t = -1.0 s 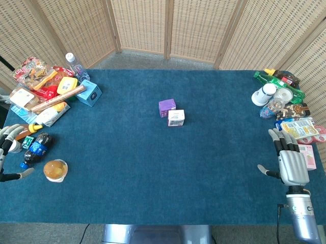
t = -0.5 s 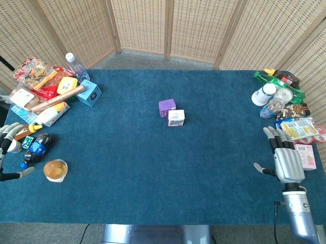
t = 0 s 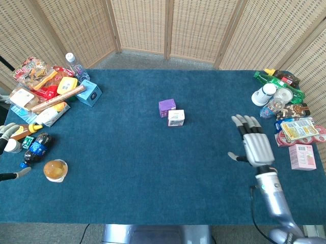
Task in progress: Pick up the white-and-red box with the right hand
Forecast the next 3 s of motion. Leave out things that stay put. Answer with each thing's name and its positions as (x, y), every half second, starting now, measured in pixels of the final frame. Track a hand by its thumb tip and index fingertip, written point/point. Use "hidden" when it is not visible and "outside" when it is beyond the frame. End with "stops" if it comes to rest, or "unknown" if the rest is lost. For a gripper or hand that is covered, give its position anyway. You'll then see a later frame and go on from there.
white-and-red box: (176, 118) (176, 118) (176, 118) (176, 118) (176, 118) (179, 121) (183, 116)
left robot hand: (31, 168)/(19, 126) (27, 167)/(14, 125) (24, 165)/(10, 124) (19, 165)/(4, 124) (19, 164)/(3, 123) (20, 164)/(5, 123) (23, 165)/(9, 124)
right robot hand: (229, 153)/(232, 117) (196, 142)/(196, 107) (181, 135)/(180, 102) (176, 134)/(176, 103) (175, 129)/(175, 106) (178, 128)/(181, 113) (181, 124)/(185, 110)

